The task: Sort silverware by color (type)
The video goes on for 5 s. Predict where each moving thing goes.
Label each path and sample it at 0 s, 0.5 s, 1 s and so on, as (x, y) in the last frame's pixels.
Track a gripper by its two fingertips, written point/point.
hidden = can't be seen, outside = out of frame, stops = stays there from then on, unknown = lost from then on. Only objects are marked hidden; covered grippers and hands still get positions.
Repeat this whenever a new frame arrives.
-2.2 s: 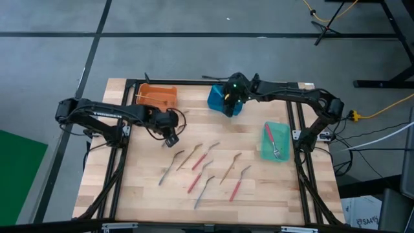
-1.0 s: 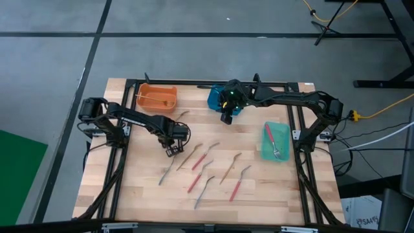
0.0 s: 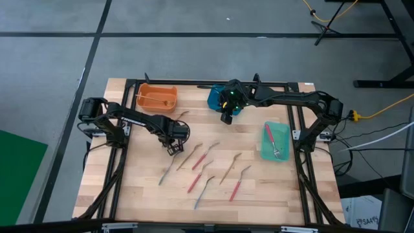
silver fork with blue-grey handle: (173, 135) (173, 135) (173, 135) (173, 135) (173, 135) (180, 133) (193, 129) (205, 126) stops
robot's left gripper: (168, 140)/(169, 141) (169, 139)/(170, 141) (167, 137)/(170, 141) (167, 137)/(170, 141) (168, 140)/(169, 140) (177, 134)/(177, 134) (193, 130)/(193, 130) (201, 129)/(201, 129) stops
robot's right gripper: (217, 111)/(218, 107) (217, 111)/(218, 107) (217, 111)/(218, 107) (217, 111)/(218, 107) (217, 111)/(218, 107) (214, 114)/(215, 110) (208, 130)/(207, 125) (207, 129)/(206, 124) (212, 128)/(211, 123) (212, 130)/(211, 125) (212, 128)/(212, 127)

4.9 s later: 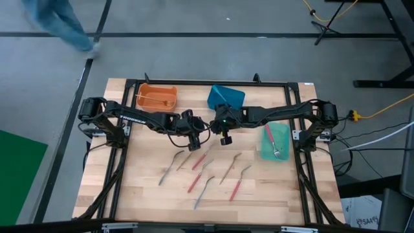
silver fork with blue-grey handle: (206, 127) (213, 123) (219, 119) (223, 112) (223, 98) (224, 92) (224, 93) (223, 95) (224, 96) stops
blue plastic bin: (226, 100) (226, 100) (226, 100) (226, 100) (226, 100) (226, 100) (226, 102) (226, 103) (228, 106) stops
robot's left gripper: (203, 131)/(203, 131) (203, 130)/(203, 131) (200, 127)/(201, 132) (193, 123)/(194, 127) stops
robot's right gripper: (212, 128)/(212, 127) (211, 127)/(211, 127) (216, 123)/(216, 122) (228, 98)/(228, 98) (227, 91)/(227, 91) (229, 92)/(229, 92) (227, 92)/(227, 92) (225, 95)/(225, 95) (227, 98)/(228, 97) stops

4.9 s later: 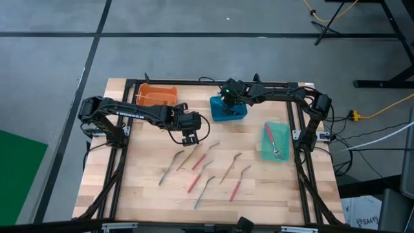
silver fork with blue-grey handle: (226, 98) (226, 99) (227, 96) (228, 106) (225, 108) stops
robot's left gripper: (193, 123)/(194, 127) (193, 123)/(194, 127) (193, 123)/(194, 127) (193, 123)/(194, 127) (193, 123)/(194, 127) (193, 123)/(194, 127) (193, 123)/(194, 127) (193, 123)/(194, 127) (180, 125)/(182, 128) (172, 122)/(175, 125) (169, 122)/(172, 125)

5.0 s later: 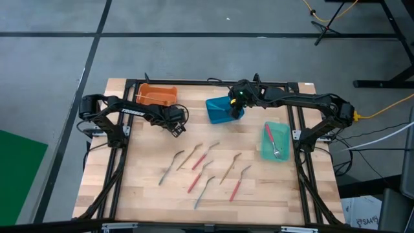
gold fork: (175, 121) (175, 121) (175, 121) (176, 119) hidden hidden hidden (156, 100) (155, 103) stops
robot's left gripper: (169, 122)/(172, 125) (169, 123)/(172, 125) (171, 124)/(171, 125) (173, 124)/(173, 124) (177, 116)/(177, 116) (157, 95)/(157, 95) (148, 94)/(148, 94) (149, 98)/(149, 98) (146, 102)/(146, 103) stops
robot's right gripper: (229, 103)/(232, 98) (229, 103)/(232, 98) (229, 103)/(232, 98) (229, 103)/(232, 98) (229, 103)/(232, 98) (229, 103)/(232, 98) (229, 103)/(232, 98) (229, 103)/(232, 98) (229, 103)/(232, 98) (229, 103)/(232, 98) (226, 111)/(228, 106)

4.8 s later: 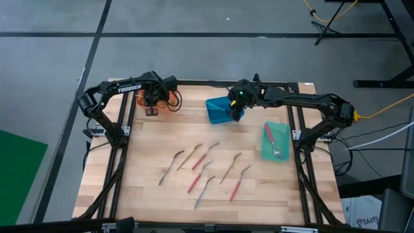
red-handled fork: (239, 183) (239, 183) (239, 183) (239, 183) (239, 183) (239, 183) (239, 183) (239, 183) (240, 183) (240, 183) (246, 173)
robot's left gripper: (147, 100)/(148, 103) (147, 100)/(148, 102) (160, 103)/(161, 106) (183, 122)/(184, 125) (194, 136)/(195, 139) (194, 140)/(194, 143) stops
robot's right gripper: (228, 106)/(230, 101) (223, 123)/(223, 118) (222, 143)/(221, 138) (235, 176)/(232, 170) (243, 184)/(240, 178) (243, 183)/(240, 178) (242, 182)/(239, 176) (240, 183)/(238, 177) (240, 183)/(238, 177) (240, 181)/(239, 180) (242, 177)/(242, 177)

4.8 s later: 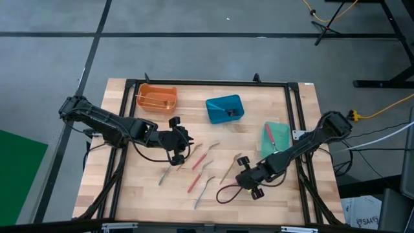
red-handled fork: (240, 183) (255, 158) (271, 134) (271, 135) (269, 139) stops
robot's left gripper: (194, 140)/(194, 143) (194, 140)/(194, 143) (194, 140)/(194, 143) (194, 140)/(194, 143) (194, 140)/(194, 143) (194, 140)/(194, 143) (193, 140)/(194, 143) (193, 140)/(194, 143) (193, 140)/(194, 143) (194, 140)/(195, 143) (200, 147)/(201, 150)
robot's right gripper: (240, 181)/(240, 181) (251, 160)/(251, 160) (273, 130)/(274, 130) (271, 137)/(271, 137) (269, 140)/(269, 140) (269, 141)/(270, 140) (268, 142)/(271, 139) (268, 142)/(271, 139) (270, 147)/(273, 144) (271, 142)/(275, 139) (260, 143)/(263, 138)

